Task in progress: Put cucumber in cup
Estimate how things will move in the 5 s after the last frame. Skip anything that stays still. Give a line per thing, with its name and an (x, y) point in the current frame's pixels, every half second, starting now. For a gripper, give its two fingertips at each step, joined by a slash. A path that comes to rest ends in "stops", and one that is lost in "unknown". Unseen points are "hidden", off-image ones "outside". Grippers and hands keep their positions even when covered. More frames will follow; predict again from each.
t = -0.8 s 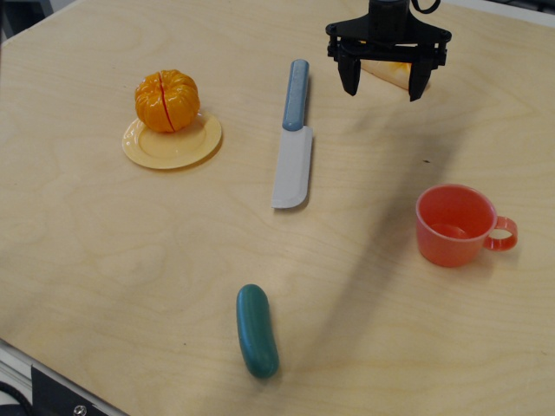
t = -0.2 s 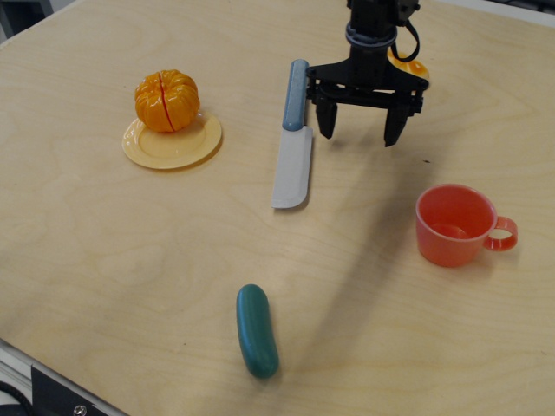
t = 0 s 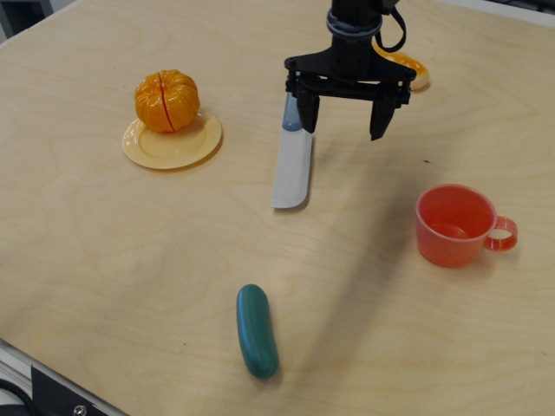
green toy cucumber: (257, 331) (257, 331) (257, 331) (257, 331) (257, 331) (273, 338) (281, 283) (320, 216) (378, 178) (415, 174) (437, 174)
black robot gripper: (310, 133)/(374, 140) (267, 194)/(339, 206) (230, 258)/(309, 272) (206, 319)/(290, 332) (229, 342)/(306, 348) (253, 336)/(297, 339) (262, 280)/(300, 283) (301, 214)/(339, 219) (360, 174)/(397, 182) (396, 168)/(433, 178) (419, 165)/(456, 177)

